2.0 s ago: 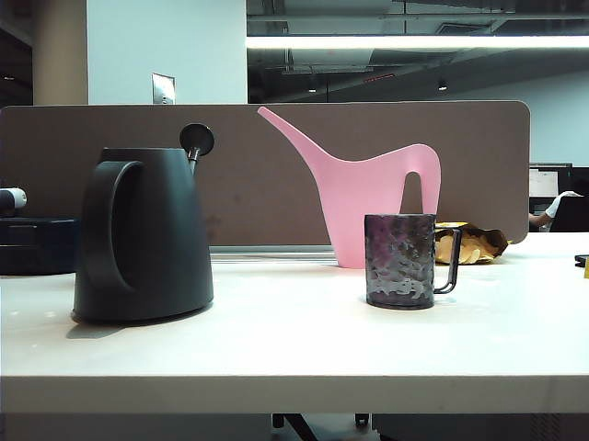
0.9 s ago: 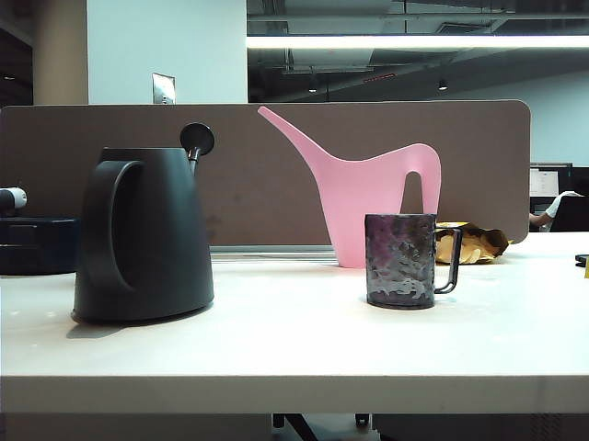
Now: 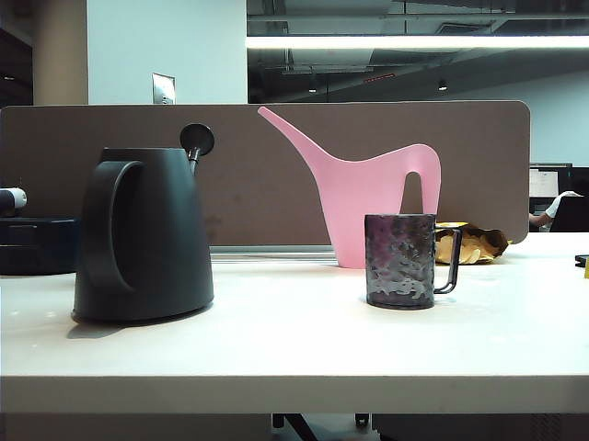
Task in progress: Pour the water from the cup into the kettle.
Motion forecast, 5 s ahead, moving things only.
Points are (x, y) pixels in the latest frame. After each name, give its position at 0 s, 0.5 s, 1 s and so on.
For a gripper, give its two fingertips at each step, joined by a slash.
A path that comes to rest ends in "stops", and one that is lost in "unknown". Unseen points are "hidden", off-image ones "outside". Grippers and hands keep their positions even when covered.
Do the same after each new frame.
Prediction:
dark textured glass cup: (406, 261) (406, 261) (406, 261) (406, 261) (405, 261) (402, 261) (401, 261) (404, 260) (411, 252) (414, 196) (368, 104)
robot's right gripper: outside (509, 114)/(581, 143) (454, 196)/(522, 220) (447, 238)/(513, 256) (443, 237)/(503, 252) (431, 246)/(488, 261) (437, 255)/(473, 264) (430, 258)/(463, 267) (442, 262)/(446, 263) (439, 212)/(442, 213) (404, 120)/(407, 121)

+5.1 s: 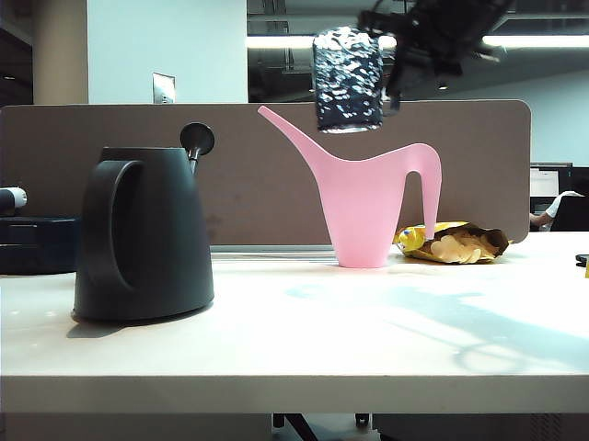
dark textured glass cup: (353, 79) (295, 60) (245, 82) (215, 91) (213, 113) (211, 109) (197, 108) (199, 108) (195, 104) (191, 100) (193, 93)
robot's right gripper: (387, 99)/(391, 99) (331, 67)/(334, 67) (281, 74)/(284, 72) (249, 79)/(251, 78) (234, 88)/(235, 86) (214, 84)/(216, 82) (207, 82)/(208, 79) (205, 77)/(206, 74) (195, 70)/(196, 67) (190, 66)/(191, 63) (189, 66)/(190, 63)

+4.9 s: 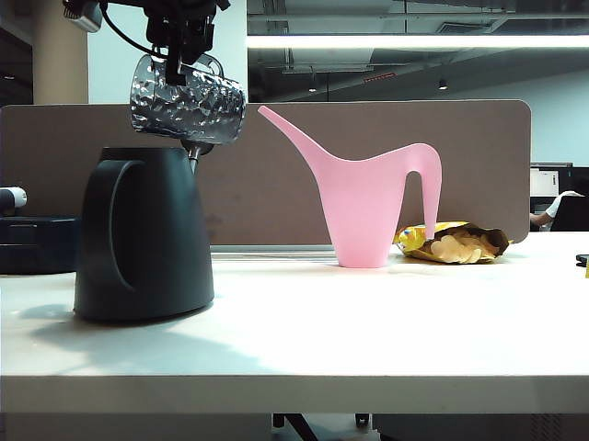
dark textured glass cup: (188, 100) (211, 70) (264, 49) (321, 43) (370, 11) (430, 16) (437, 87) (423, 163) (421, 230) (428, 258) (433, 259)
robot's right gripper: (190, 66)/(190, 63) (214, 42)/(215, 39) (285, 21)/(286, 19) (348, 26)/(351, 24) outside (466, 3)/(469, 3) (470, 95)/(473, 95) (456, 167)/(459, 167) (449, 232)/(453, 233) (461, 256)/(464, 256) (464, 270)/(486, 272)

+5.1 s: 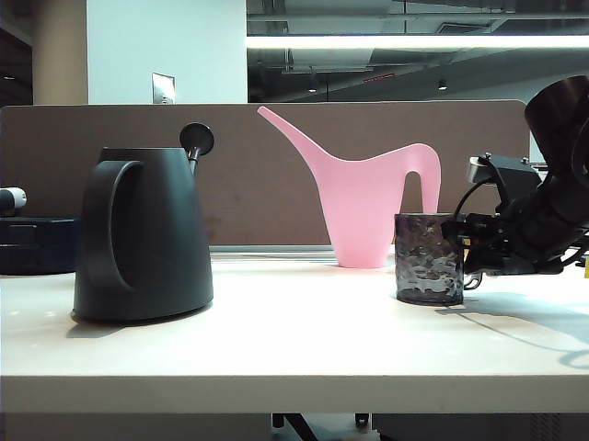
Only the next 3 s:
robot's right gripper: (465, 271)/(485, 273) (470, 251)/(496, 253) (523, 161)/(528, 161) outside outside outside outside

